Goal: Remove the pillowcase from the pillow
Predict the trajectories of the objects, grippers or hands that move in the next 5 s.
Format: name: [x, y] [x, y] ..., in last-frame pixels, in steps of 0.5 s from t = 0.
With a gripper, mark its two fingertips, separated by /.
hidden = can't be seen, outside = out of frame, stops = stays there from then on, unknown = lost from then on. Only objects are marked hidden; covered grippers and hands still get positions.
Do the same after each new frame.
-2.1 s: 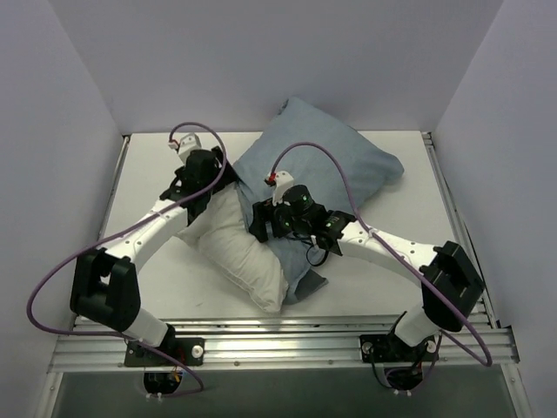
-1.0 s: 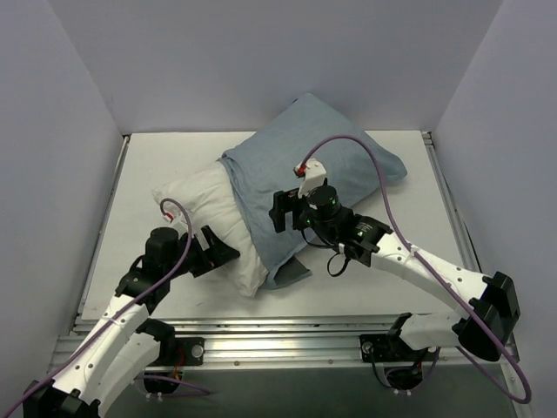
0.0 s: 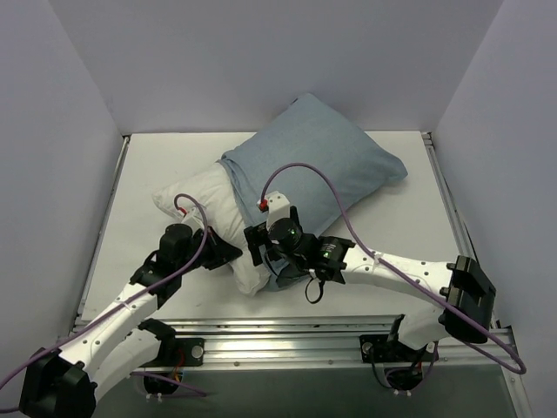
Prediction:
white pillow: [272, 194] [265, 194] [255, 203] [257, 215] [292, 232] [292, 233] [292, 234] [291, 242] [280, 256] [268, 260] [259, 254]
blue-grey pillowcase: [306, 175] [307, 168] [308, 167] [313, 177] [329, 177] [331, 177] [332, 177] [334, 180] [335, 203] [342, 220] [344, 218]
robot's left gripper: [241, 251]/[241, 251] [230, 249]/[230, 249] [217, 242]/[217, 242] [194, 249]/[194, 249] [157, 250]/[187, 244] [250, 210]/[276, 217] [265, 224]/[287, 232] [265, 233]/[265, 233] [254, 236]/[254, 236] [235, 237]/[235, 237] [223, 235]/[223, 235]
robot's right gripper: [250, 246]/[278, 232] [283, 224]/[288, 224] [321, 198]/[323, 198] [338, 199]/[341, 200] [329, 195]/[353, 195] [303, 180]/[331, 175] [296, 190]/[322, 182] [262, 201]/[286, 183] [282, 185]/[284, 184] [334, 164]/[336, 164] [331, 158]/[335, 159]

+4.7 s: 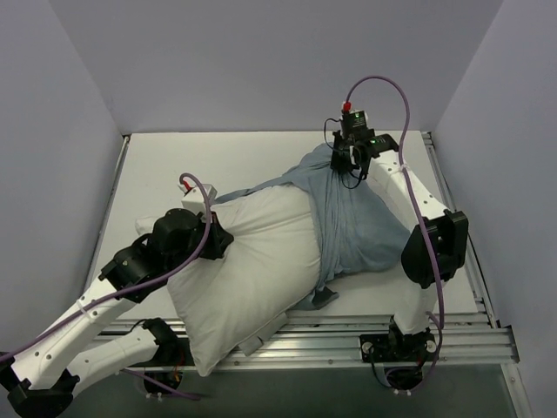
white pillow: [263, 258] [255, 252] [250, 229] [240, 212] [238, 208] [237, 207] [233, 207] [238, 216] [236, 221] [233, 230] [247, 237]
blue-grey pillowcase: [346, 219] [343, 217] [338, 193] [327, 174] [321, 169] [320, 168] [316, 167] [322, 176] [321, 183] [315, 182] [326, 183]
robot's left gripper: [229, 237]/[229, 237] [225, 228]/[225, 228] [216, 189]/[244, 189] [248, 228]/[274, 250] [269, 232]/[289, 254] [269, 232]/[288, 250] [268, 237]/[268, 237] [269, 213]/[269, 213] [256, 216]/[256, 216] [251, 221]/[251, 221] [231, 227]/[231, 227]
robot's right gripper: [335, 165]/[337, 166] [320, 152]/[337, 153] [299, 210]/[318, 207] [283, 195]/[303, 194] [296, 182]/[325, 182] [326, 183]/[355, 187] [325, 193]/[352, 195] [306, 209]/[332, 199] [272, 231]/[295, 214] [293, 213]/[295, 212] [349, 178]/[352, 178]

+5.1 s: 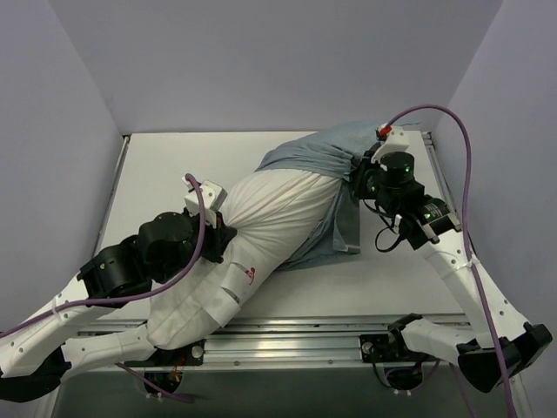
white pillow: [252, 239] [271, 229] [241, 232] [222, 230] [216, 225] [215, 223] [214, 223] [213, 223] [210, 222] [214, 216] [222, 217]
blue-grey pillowcase: [331, 184] [383, 166] [330, 189] [312, 177] [314, 177] [312, 177] [311, 177] [311, 177] [311, 175] [313, 168] [335, 176]
robot's left gripper: [233, 229]/[233, 229] [245, 205]/[245, 205] [205, 178]/[234, 179] [232, 174]/[263, 185] [216, 200]/[245, 205] [239, 210]/[266, 229] [244, 227]/[269, 245] [254, 235]/[254, 235] [250, 236]/[250, 236] [234, 237]/[234, 237] [214, 234]/[214, 234]
robot's right gripper: [352, 174]/[355, 174] [375, 126]/[380, 126] [332, 159]/[358, 160] [309, 187]/[337, 184] [267, 220]/[293, 211] [274, 212]/[304, 205] [275, 212]/[306, 204] [273, 213]/[303, 203] [260, 209]/[288, 200] [324, 185]/[327, 185] [358, 181]/[360, 182]

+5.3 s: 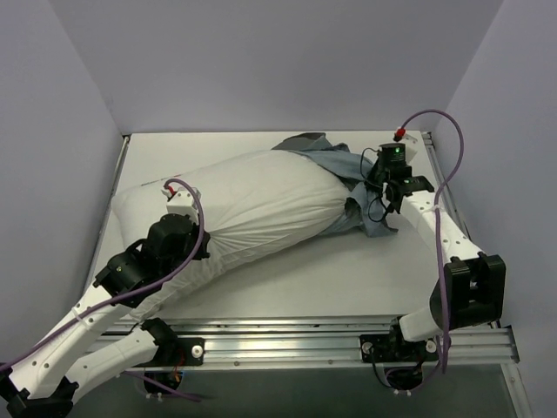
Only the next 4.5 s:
white pillow: [226, 219] [225, 226] [223, 237] [210, 226] [207, 213] [217, 224] [219, 236] stops
blue-grey pillowcase: [348, 182] [352, 190] [377, 196] [395, 147] [392, 148] [380, 191] [376, 207] stops
robot's left gripper: [207, 235]/[207, 235] [204, 238]/[204, 238] [171, 230]/[171, 230] [166, 204]/[166, 204] [168, 197]/[168, 197] [162, 215]/[189, 211] [136, 197]/[173, 193] [35, 215]/[81, 200] [3, 248]/[49, 226] [22, 243]/[68, 223]
robot's right gripper: [371, 179]/[374, 181] [371, 181]/[374, 182] [417, 156]/[419, 158] [431, 85]/[433, 87] [409, 97]/[412, 98] [357, 214]/[377, 221] [419, 174]/[459, 191] [542, 192]/outside [528, 192]/outside [521, 192]/outside

